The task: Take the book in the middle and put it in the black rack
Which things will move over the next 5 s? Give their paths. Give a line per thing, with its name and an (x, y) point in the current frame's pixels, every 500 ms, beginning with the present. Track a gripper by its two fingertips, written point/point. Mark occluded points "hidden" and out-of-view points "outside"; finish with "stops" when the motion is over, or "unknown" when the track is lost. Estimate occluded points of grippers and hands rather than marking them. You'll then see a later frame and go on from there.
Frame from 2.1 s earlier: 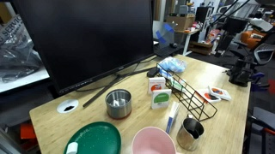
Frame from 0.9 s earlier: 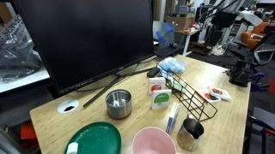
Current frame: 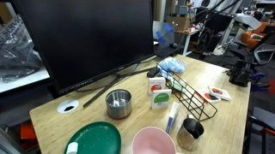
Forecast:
gripper: (198, 51)/(201, 59) (194, 56)/(200, 64) (193, 58)/(200, 67) (193, 70)/(201, 81) (191, 74)/(202, 87) (191, 75)/(202, 88) (190, 91)/(210, 105) (190, 93)/(211, 106) (190, 93)/(211, 106) (189, 94)/(211, 107) (186, 97)/(210, 112)

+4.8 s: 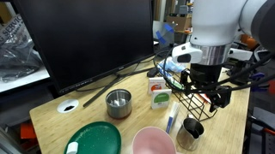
gripper: (188, 95)/(211, 110) (186, 98)/(210, 113) (185, 97)/(210, 112) (171, 87)/(194, 102) (155, 88)/(176, 102) (156, 87)/(177, 101) (155, 87)/(176, 101) (153, 73)/(168, 87) (150, 73)/(162, 86) (150, 74)/(162, 86) (150, 78)/(159, 88)

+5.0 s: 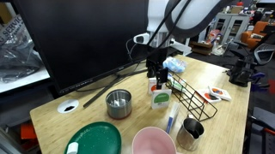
gripper: (150, 78)/(159, 88) (147, 83)/(153, 92) (147, 83)/(153, 93) (147, 85)/(153, 94) (145, 84)/(152, 94) (145, 84)/(151, 94) (146, 85)/(152, 95) (144, 84)/(150, 94) (144, 84)/(149, 94) (148, 85)/(154, 96) (155, 88)/(163, 99)

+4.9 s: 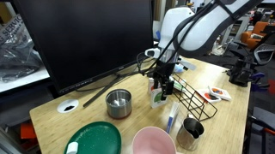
white book with green circle: (160, 98) (160, 98) (160, 98) (159, 97) (155, 96) (161, 84) (178, 72) (192, 73) (195, 77) (193, 80) (191, 83)
gripper: (155, 89)/(163, 100) (155, 87)/(163, 98) (157, 93)/(163, 100) (157, 94)/(159, 96) (154, 95)/(155, 96) (156, 83)/(157, 85) (176, 68)/(177, 70) (192, 69)/(193, 71) (193, 74)/(193, 76) (193, 79)/(193, 81) (191, 82)/(192, 83)

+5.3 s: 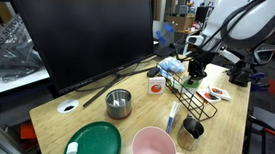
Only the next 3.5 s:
white book with green circle: (190, 85) (186, 85) (185, 87) (185, 89) stops
gripper: (189, 82)/(190, 84) (185, 82)/(186, 84) (186, 84)/(187, 86) (184, 86)/(186, 88) (183, 89)/(185, 90) (180, 83)/(186, 89) (178, 68)/(189, 78) (178, 69)/(189, 79)

